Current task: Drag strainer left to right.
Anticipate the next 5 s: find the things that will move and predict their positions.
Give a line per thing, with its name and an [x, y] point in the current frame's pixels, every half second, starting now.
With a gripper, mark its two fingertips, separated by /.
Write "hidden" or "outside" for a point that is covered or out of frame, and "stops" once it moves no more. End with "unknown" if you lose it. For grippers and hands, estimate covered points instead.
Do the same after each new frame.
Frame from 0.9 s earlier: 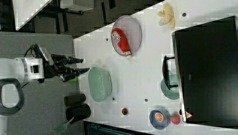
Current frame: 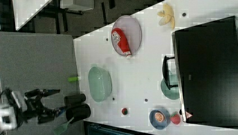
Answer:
green strainer: [100, 84] [100, 84] [100, 84] [100, 84] [101, 84] [102, 84] [104, 84] [109, 84] [116, 82] [123, 81] [131, 80]
black robot gripper: [60, 91]/[67, 108] [73, 89]/[78, 104] [85, 87]/[88, 99] [92, 82]/[95, 95] [99, 76]/[101, 90] [104, 73]/[106, 88] [106, 73]/[108, 88] [111, 73]/[112, 89] [120, 72]/[121, 88] [128, 71]/[129, 88] [137, 70]/[137, 87]

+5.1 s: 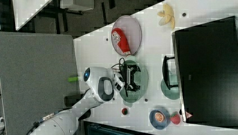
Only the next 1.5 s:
green strainer: [133, 81] [137, 82] [140, 83] [142, 84]

